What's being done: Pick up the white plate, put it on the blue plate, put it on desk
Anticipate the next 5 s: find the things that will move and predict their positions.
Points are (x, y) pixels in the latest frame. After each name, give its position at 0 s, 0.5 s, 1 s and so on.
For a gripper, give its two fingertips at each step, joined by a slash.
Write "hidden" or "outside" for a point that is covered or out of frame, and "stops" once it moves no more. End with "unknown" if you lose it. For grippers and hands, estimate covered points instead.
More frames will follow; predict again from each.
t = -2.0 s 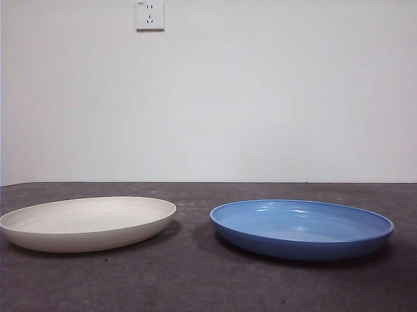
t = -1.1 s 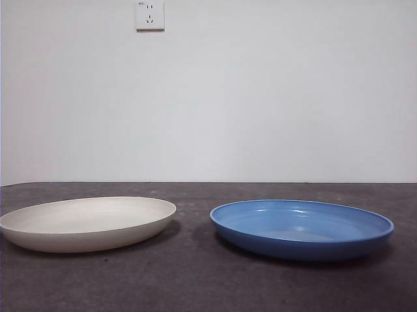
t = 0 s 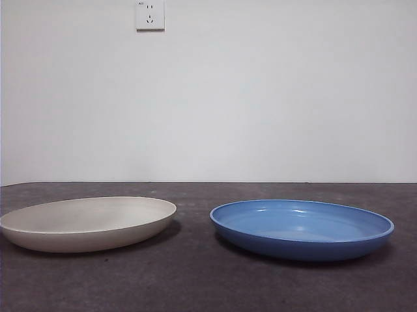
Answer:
left gripper: outside outside (34, 7)/(31, 11) (29, 25)/(16, 35) (52, 52)/(0, 84) (60, 132)/(0, 163) (66, 177)/(1, 207) (67, 189)/(3, 219) (65, 196)/(11, 219) (49, 208)/(20, 217) (35, 217)/(21, 217)

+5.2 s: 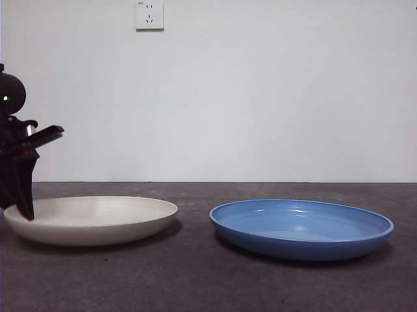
white plate: (91, 220) (132, 174) (206, 165) (274, 182) (302, 200) (308, 206) (304, 212) (298, 217) stops
left gripper: (31, 219)/(21, 218) (72, 161)/(60, 163) (143, 155)/(132, 156) (203, 171)/(193, 171) (227, 187)/(216, 188) (232, 193)/(221, 193) (242, 181)/(217, 191) (252, 150)/(207, 175) (248, 75)/(192, 112) outside outside
right gripper: outside outside outside outside outside outside outside outside outside (392, 21)/(416, 57) (373, 59)/(416, 95)

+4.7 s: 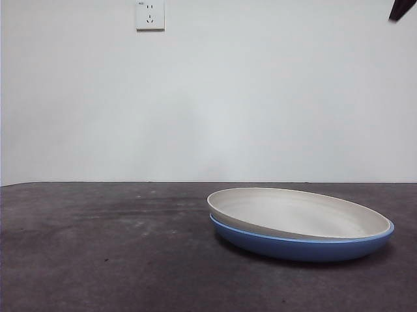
white plate: (298, 217) (298, 217) (298, 217) (298, 217) (296, 217) (280, 194) (230, 154) (192, 188) (194, 211) stops
blue plate: (302, 230) (302, 230) (302, 230) (302, 230) (299, 232) (284, 207) (231, 167) (194, 201) (197, 225) stops
right gripper: (392, 21)/(416, 57) (356, 93)/(416, 128) (338, 157)/(403, 189) (330, 190)/(387, 214) (347, 214)/(376, 223) (346, 200)/(358, 199) (297, 163)/(309, 163) (264, 193)/(275, 192) (265, 215)/(276, 213) (254, 168)/(300, 185) (291, 70)/(357, 100)

